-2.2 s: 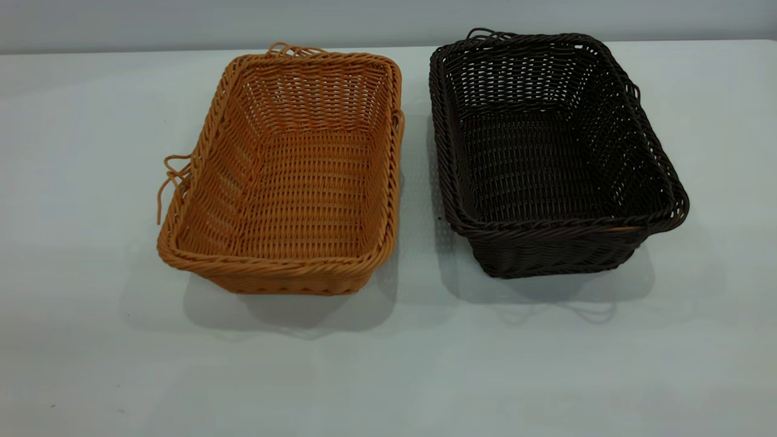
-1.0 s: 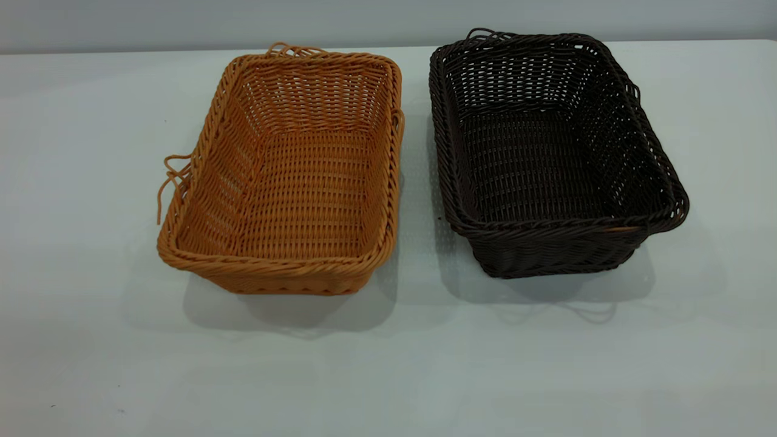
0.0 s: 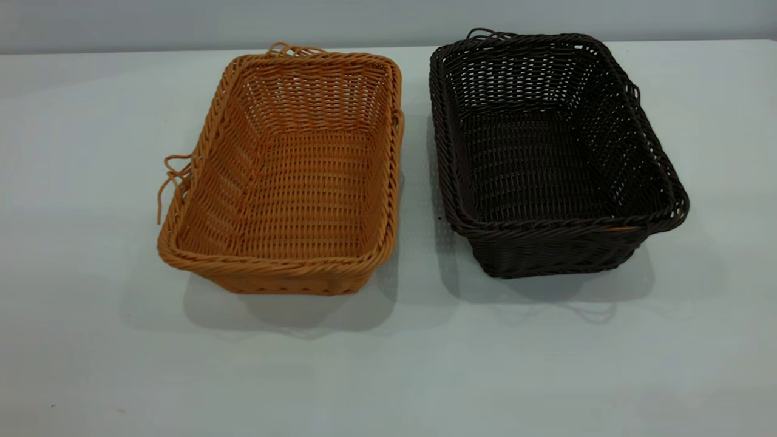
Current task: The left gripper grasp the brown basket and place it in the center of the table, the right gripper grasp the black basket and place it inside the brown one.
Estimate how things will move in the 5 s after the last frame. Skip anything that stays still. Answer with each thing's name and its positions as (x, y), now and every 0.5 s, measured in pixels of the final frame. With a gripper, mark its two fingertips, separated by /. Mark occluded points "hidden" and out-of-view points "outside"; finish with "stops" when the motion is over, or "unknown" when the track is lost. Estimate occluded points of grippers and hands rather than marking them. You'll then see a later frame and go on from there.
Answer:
brown wicker basket: (288, 172) (288, 172) (288, 172) (288, 172) (288, 172) (288, 172) (288, 172) (286, 172) (283, 170) (292, 176) (320, 191)
black wicker basket: (552, 154) (552, 154) (552, 154) (552, 154) (554, 154) (554, 153) (554, 153) (545, 148) (544, 115) (539, 45) (522, 2)
robot's left gripper: outside outside outside outside outside (56, 50)/(108, 49) (180, 124)/(223, 124) (210, 173)/(244, 175) (227, 159)/(233, 160) (259, 135)/(264, 139) (345, 128)/(345, 134)
robot's right gripper: outside (719, 119)/(757, 128) (437, 215)/(500, 272) (458, 202)/(489, 264) (540, 203)/(562, 252) (545, 204)/(567, 250) (545, 204)/(567, 250) (550, 207)/(567, 245) (566, 196)/(569, 205) (614, 21)/(618, 30) outside

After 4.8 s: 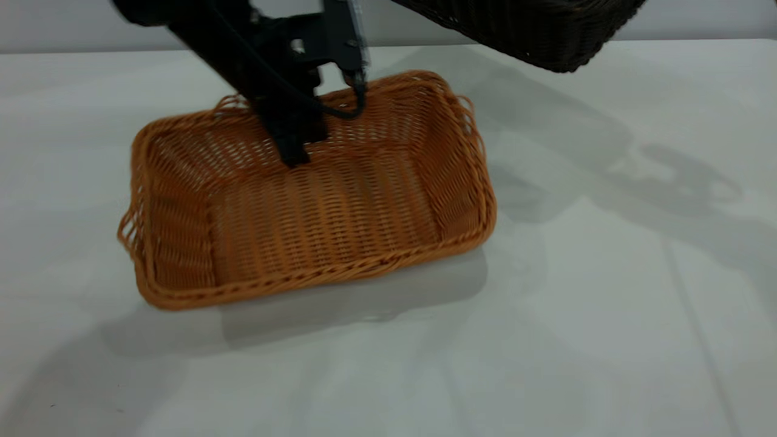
brown wicker basket: (312, 191) (331, 192) (343, 194) stops
black wicker basket: (516, 2) (530, 1) (545, 1) (578, 0) (557, 1) (412, 46) (335, 110) (332, 151) (337, 168) stops
robot's left gripper: (317, 128)/(318, 135) (366, 133)/(366, 139) (380, 123)/(381, 152) (399, 95)/(402, 141) (371, 5)/(372, 46) outside outside stops
robot's right gripper: outside outside outside outside outside (584, 13)/(589, 22) (491, 65)/(498, 71) (492, 135)/(500, 140) (470, 104)/(518, 137) outside outside

